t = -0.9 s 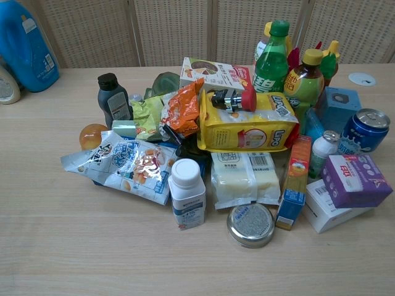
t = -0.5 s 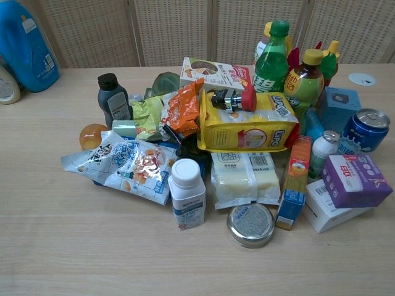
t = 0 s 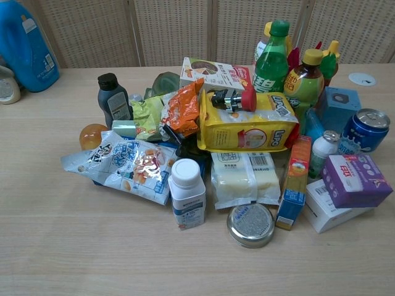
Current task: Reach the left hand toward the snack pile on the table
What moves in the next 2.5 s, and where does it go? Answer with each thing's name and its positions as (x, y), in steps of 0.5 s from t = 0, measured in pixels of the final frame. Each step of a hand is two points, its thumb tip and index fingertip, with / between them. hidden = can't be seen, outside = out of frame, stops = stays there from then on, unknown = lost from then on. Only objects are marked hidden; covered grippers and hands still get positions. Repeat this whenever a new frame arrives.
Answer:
light blue snack bag: (125, 165) (125, 165) (125, 165) (124, 166) (114, 160) (102, 116)
light green snack packet: (149, 118) (149, 118) (149, 118) (145, 120) (127, 131) (125, 136)
left robot hand: outside (60, 176)/(114, 105) (90, 189)/(137, 122) (105, 184)/(143, 127) (98, 171)/(122, 129) (75, 133)/(111, 85)

